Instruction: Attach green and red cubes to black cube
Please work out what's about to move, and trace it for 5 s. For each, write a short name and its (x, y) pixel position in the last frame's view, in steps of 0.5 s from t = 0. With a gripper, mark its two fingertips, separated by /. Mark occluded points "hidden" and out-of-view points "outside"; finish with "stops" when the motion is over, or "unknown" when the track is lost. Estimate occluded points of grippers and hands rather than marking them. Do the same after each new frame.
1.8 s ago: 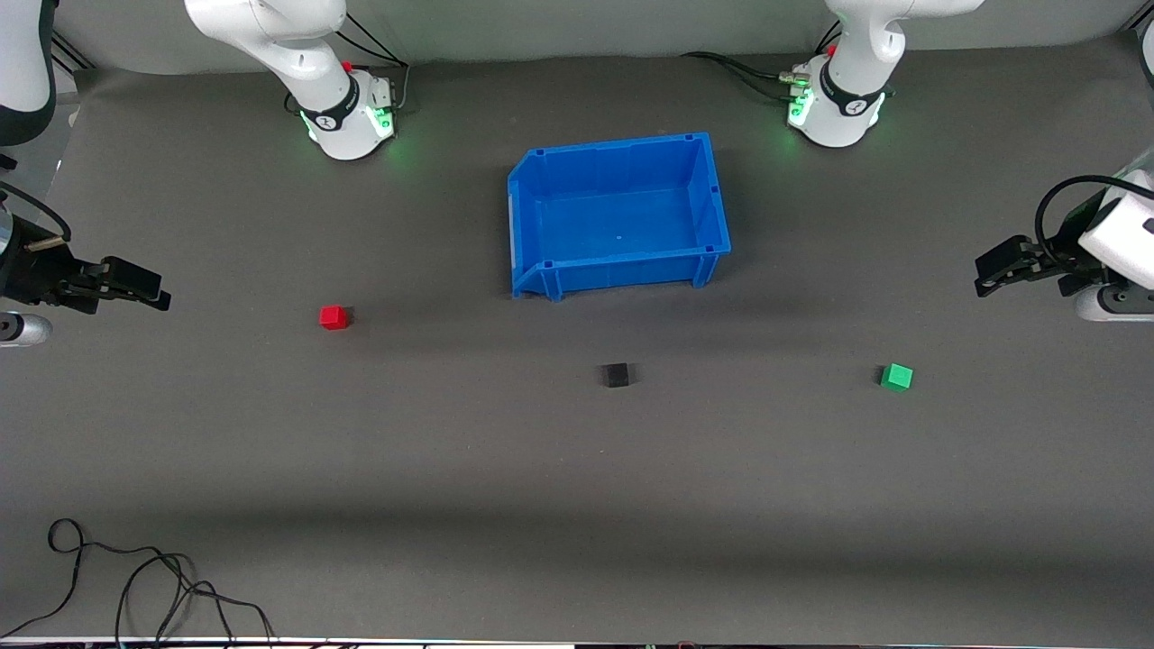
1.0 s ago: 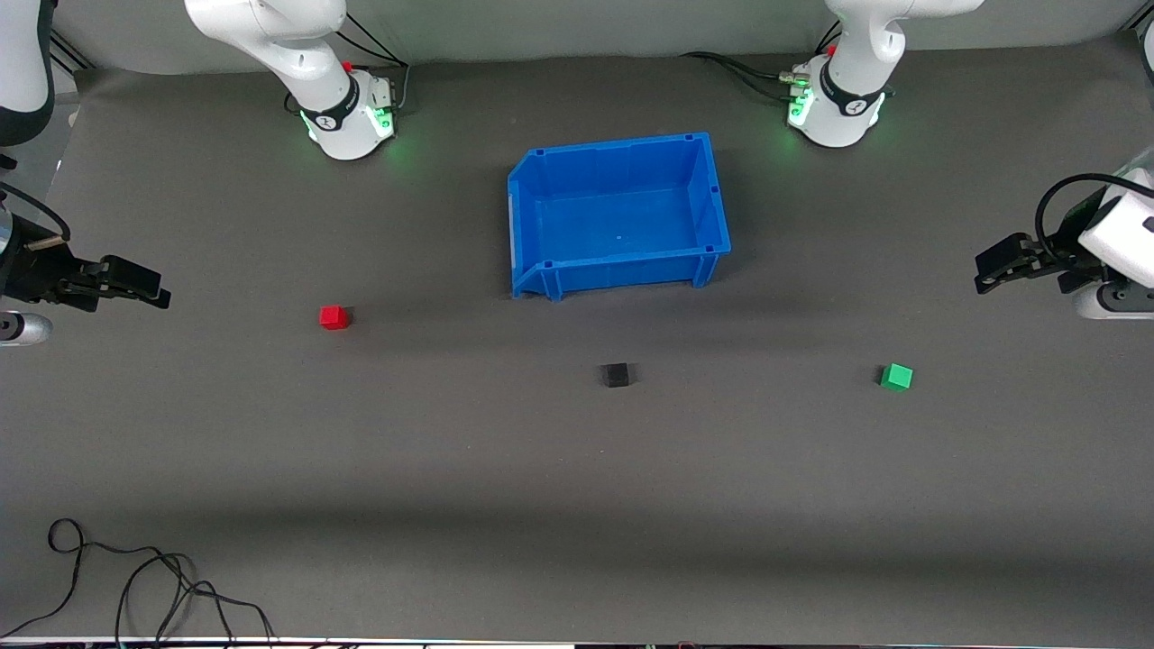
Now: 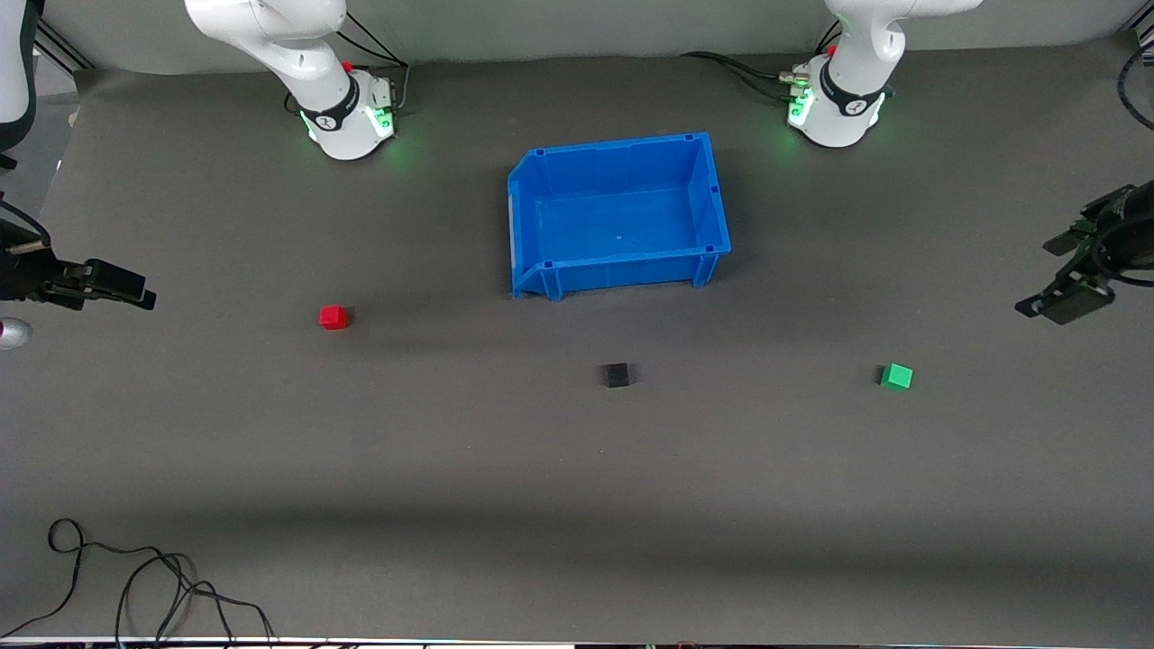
red cube: (334, 317) (334, 317) (334, 317) (334, 317) (334, 317) (334, 317) (334, 317) (333, 318) (333, 322) (366, 347) (461, 404)
green cube: (896, 377) (896, 377) (896, 377) (896, 377) (896, 377) (896, 377) (896, 377) (897, 378) (895, 386) (860, 400) (777, 410)
robot's left gripper: (1022, 309)/(1049, 253) (1044, 322)/(1036, 257) (1011, 344)/(1001, 285) (961, 373)/(958, 322) (927, 398)/(928, 350) (912, 407)/(915, 362) (903, 405)/(908, 362) (898, 391)/(901, 373) (899, 397)/(902, 379) (865, 411)/(867, 391) (780, 423)/(778, 402)
robot's right gripper: (88, 304)/(153, 304) (90, 301)/(154, 303) (106, 313)/(161, 331) (138, 355)/(181, 383) (260, 330)/(277, 373) (333, 310)/(340, 350) (327, 298)/(332, 336) (325, 305)/(330, 338) (328, 314)/(330, 332) (349, 330)/(351, 350) (459, 395)/(458, 416)

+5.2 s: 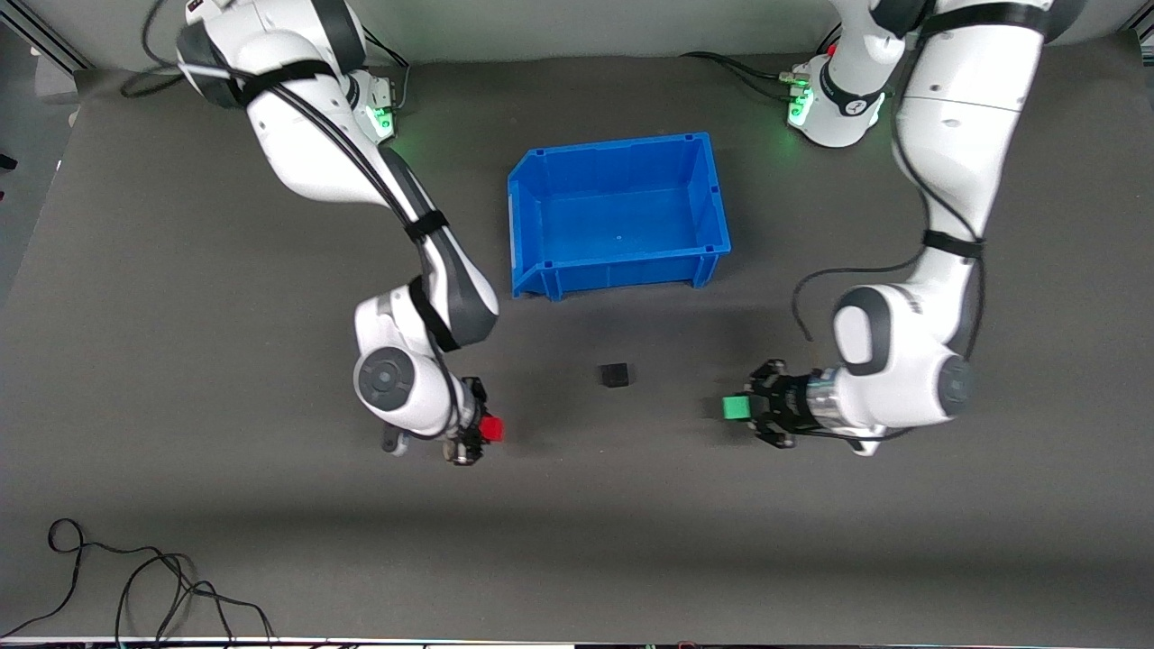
red cube: (490, 429) (543, 429) (574, 401) (583, 391) (589, 381) stops
green cube: (736, 407) (675, 387) (645, 375) (637, 375) (635, 388) (633, 393) (628, 383) stops
robot's left gripper: (738, 418)/(736, 398) (672, 394)/(671, 374) (648, 387)/(647, 368) (639, 385)/(638, 366) (638, 399)/(635, 381) (636, 405)/(634, 387) (630, 394)/(629, 375) (629, 399)/(627, 364) (715, 434)/(712, 384) (879, 417)/(895, 367) (958, 356)/(997, 320)
robot's right gripper: (488, 420)/(486, 442) (540, 428)/(538, 449) (570, 394)/(570, 413) (579, 383)/(579, 402) (583, 372)/(583, 392) (585, 371)/(584, 390) (585, 371)/(584, 390) (585, 371)/(584, 390) (573, 369)/(571, 417) (503, 396)/(505, 451) (436, 386)/(443, 443)

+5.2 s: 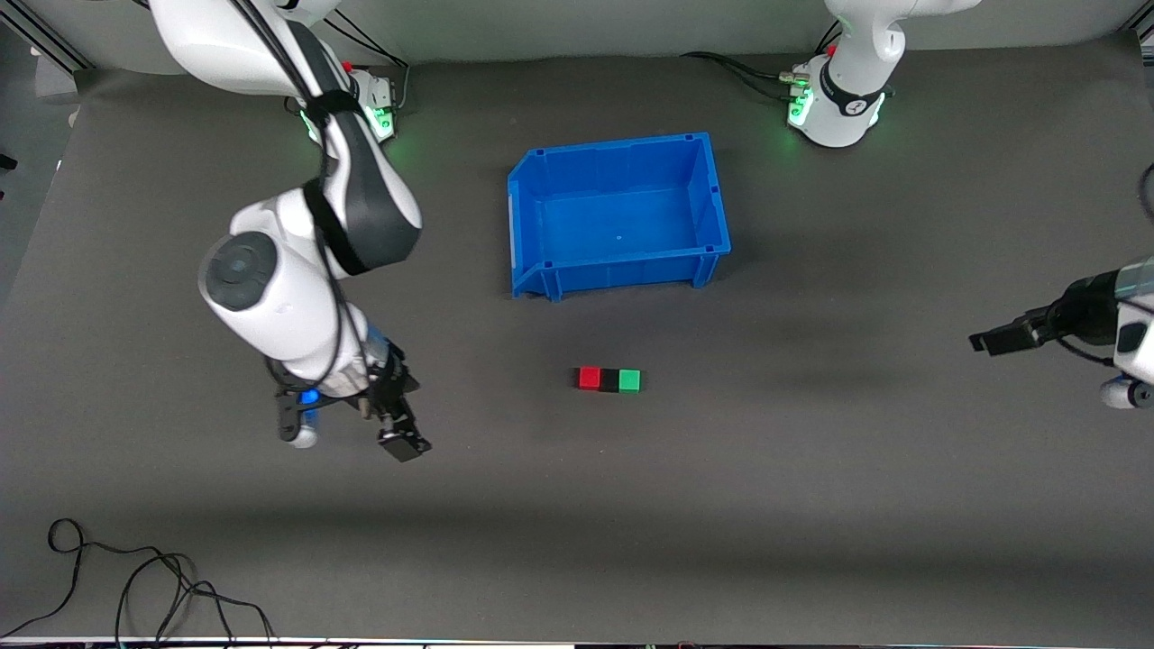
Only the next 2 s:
robot's left gripper: (975, 342)/(1028, 320) (988, 304)/(1057, 299) (979, 277)/(1055, 276) (977, 256)/(1053, 258) (985, 256)/(1063, 259)
robot's right gripper: (414, 391)/(423, 448) (259, 307)/(291, 350) (183, 259)/(239, 281) (127, 261)/(191, 269) (100, 249)/(164, 259)

